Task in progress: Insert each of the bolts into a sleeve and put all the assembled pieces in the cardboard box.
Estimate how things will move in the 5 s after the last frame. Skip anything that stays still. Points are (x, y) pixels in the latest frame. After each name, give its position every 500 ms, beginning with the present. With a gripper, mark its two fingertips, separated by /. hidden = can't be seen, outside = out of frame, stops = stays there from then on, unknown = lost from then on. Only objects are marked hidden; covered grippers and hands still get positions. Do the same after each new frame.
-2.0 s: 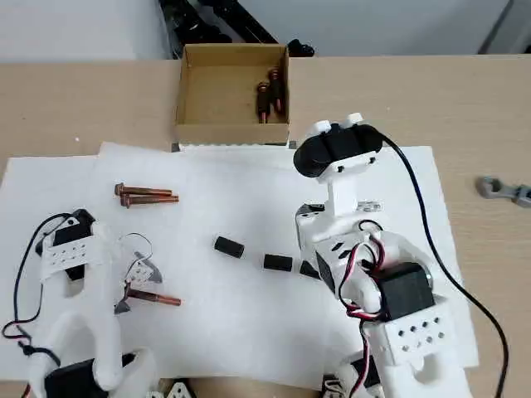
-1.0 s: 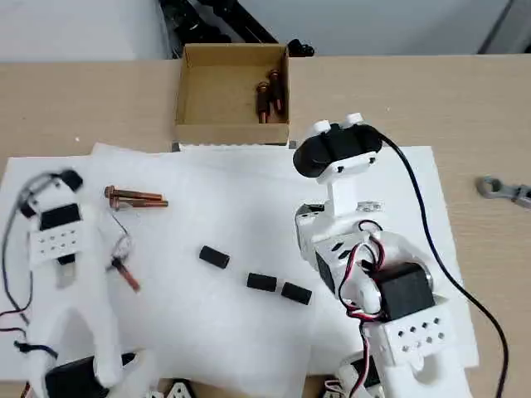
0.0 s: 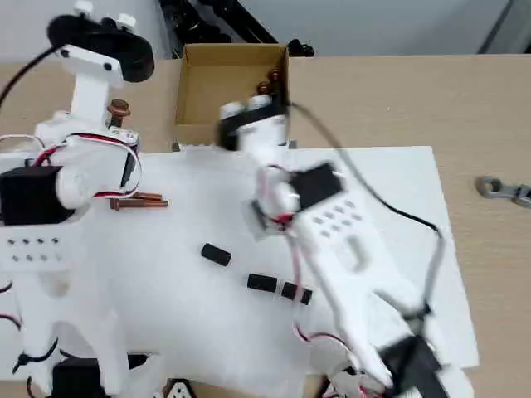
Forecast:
copper bolt: (116, 125) (62, 132) (29, 142) (28, 142) (31, 140) (33, 139) (33, 139) (33, 139) (34, 139) (40, 136) (78, 117)
black sleeve: (216, 255) hidden hidden hidden hidden hidden hidden hidden hidden (236, 168) hidden
left gripper: (109, 131)/(124, 130) (55, 127)/(74, 124) (21, 130)/(41, 126) (19, 132)/(39, 129) (23, 135)/(43, 132) (25, 136)/(45, 133) (25, 136)/(45, 133) (25, 136)/(45, 133) (24, 136)/(45, 135) (29, 135)/(50, 135) (70, 118)/(89, 115)
right gripper: (252, 214)/(270, 206) (212, 241)/(233, 227) (206, 256)/(227, 240) (207, 261)/(226, 243) (207, 264)/(225, 244) (208, 265)/(223, 245) (209, 264)/(221, 247) (210, 263)/(221, 247) (217, 225)/(231, 212) (244, 186)/(262, 175) (288, 213)/(310, 202)

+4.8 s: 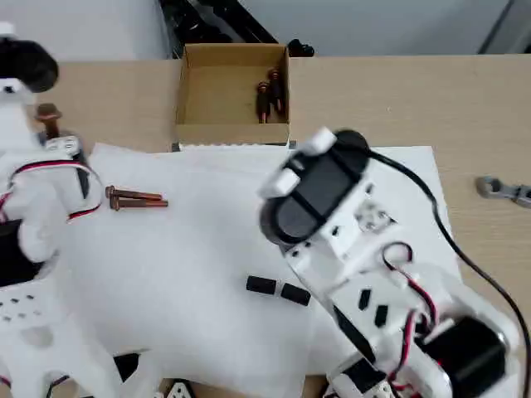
copper bolt: (52, 129) (108, 103) (185, 102) (247, 97) (227, 86) (247, 97) (270, 109) (267, 111) (264, 114) (264, 119) (263, 124)
black sleeve: hidden (301, 209) (283, 199) (267, 181) (266, 175) hidden hidden hidden hidden hidden hidden
left gripper: (43, 134)/(63, 131) (100, 99)/(119, 97) (179, 92)/(199, 87) (239, 98)/(258, 94) (218, 89)/(244, 89) (238, 99)/(263, 101) (261, 110)/(286, 114) (258, 110)/(282, 113) (255, 111)/(278, 114) (254, 118)/(278, 120) (254, 124)/(277, 125)
right gripper: (290, 216)/(309, 205) (287, 210)/(311, 199) (267, 199)/(293, 187) (253, 181)/(277, 171) (251, 175)/(277, 166) stops

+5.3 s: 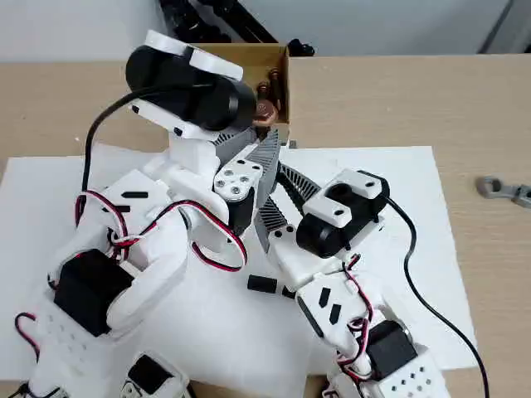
copper bolt: (263, 127) (266, 145) (269, 163) (278, 145) (270, 98) (261, 81) (261, 87) (258, 96) (253, 101) stops
black sleeve: hidden hidden (270, 177) (277, 153) (270, 103) (261, 83) (261, 87) (258, 97) hidden (251, 102) (251, 102)
left gripper: (254, 128)/(277, 129) (256, 136)/(285, 144) (257, 145)/(293, 158) (204, 131)/(238, 143) (121, 131)/(143, 136) (91, 144)/(106, 145) (95, 153)/(109, 153) (96, 155)/(111, 156) (102, 161)/(118, 161) (86, 180)/(106, 174) (89, 183)/(107, 171)
right gripper: (252, 173)/(278, 163) (253, 174)/(279, 164) (254, 175)/(280, 165) (262, 149)/(288, 143) (256, 100)/(280, 97) (250, 82)/(271, 79) (253, 86)/(270, 85) (250, 99)/(269, 96) (248, 91)/(269, 89) (267, 96)/(289, 93) (289, 142)/(310, 139)

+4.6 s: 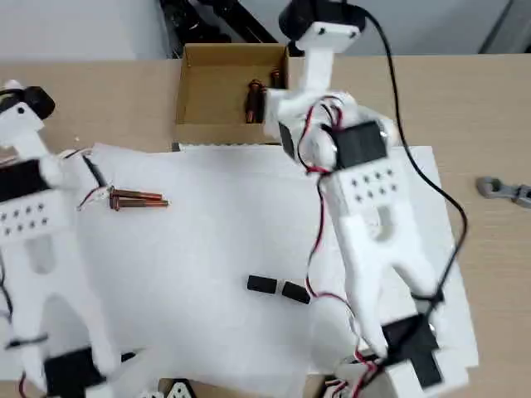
copper bolt: (133, 194) (133, 194) (133, 194) (133, 194) (135, 188) (135, 188) (141, 160) (148, 133) (129, 142) (110, 151) (90, 161)
copper bolt: (139, 203) (139, 203) (139, 203) (139, 203) (139, 209) (141, 221) stops
left gripper: (81, 184)/(103, 177) (91, 183)/(108, 169) (105, 193)/(118, 172) (118, 208)/(129, 185) (124, 201)/(133, 184) (125, 197)/(133, 185) (132, 162)/(143, 154) (139, 126)/(154, 123) (120, 136)/(137, 133) (101, 146)/(120, 144) (81, 157)/(103, 155)
right gripper: (272, 98)/(294, 95) (293, 153)/(314, 150) (306, 195)/(325, 194) (305, 216)/(318, 217) (294, 225)/(307, 226) (294, 225)/(307, 226) (298, 231)/(313, 231) (302, 237)/(319, 235) (296, 259)/(314, 252) (291, 281)/(310, 268) (285, 303)/(305, 284)

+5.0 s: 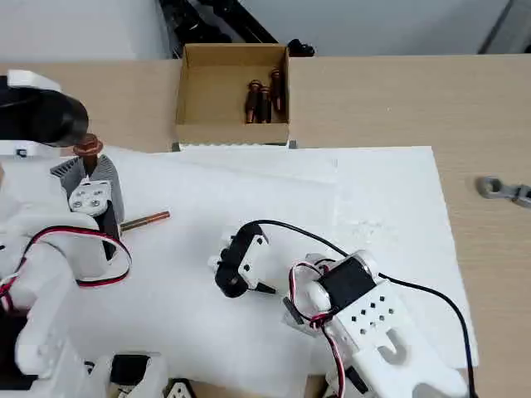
copper bolt: (90, 161) (90, 161) (90, 161) (90, 161) (90, 161) (90, 161) (89, 160) (95, 156) (104, 141) (139, 130) (185, 118)
black sleeve: hidden hidden hidden hidden hidden hidden hidden (363, 206) (359, 206) (301, 198) (281, 197)
left gripper: (81, 157)/(103, 155) (81, 157)/(103, 155) (80, 157)/(103, 155) (81, 157)/(104, 155) (81, 157)/(104, 155) (81, 157)/(103, 155) (80, 157)/(102, 155) (86, 152)/(108, 150) (95, 138)/(115, 136) (131, 126)/(150, 127) (175, 113)/(198, 114)
right gripper: (285, 303)/(305, 284) (285, 302)/(305, 282) (287, 305)/(304, 283) (290, 303)/(302, 285) (294, 300)/(305, 283) (296, 283)/(310, 268) (299, 263)/(316, 249) (334, 226)/(357, 213) (345, 216)/(372, 204) (285, 204)/(313, 194) (265, 203)/(293, 192)

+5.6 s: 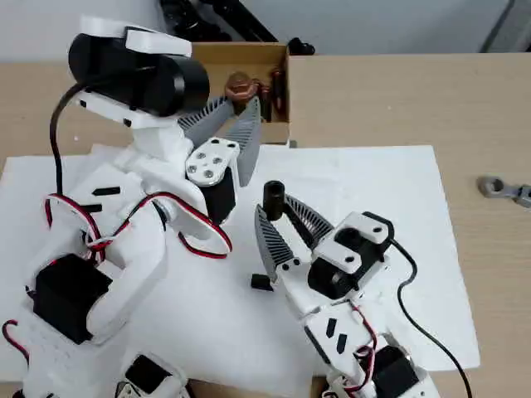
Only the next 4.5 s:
copper bolt: (240, 103) (254, 115) (269, 128) (278, 137) (280, 142) (267, 133) (273, 133) (277, 144) (278, 152) (278, 186)
left gripper: (228, 98)/(256, 97) (243, 108)/(271, 110) (258, 119)/(286, 123) (268, 128)/(295, 133) (270, 133)/(295, 138) (258, 127)/(283, 131) (263, 124)/(289, 129) (269, 136)/(293, 141) (270, 145)/(293, 148) (267, 154)/(312, 167)

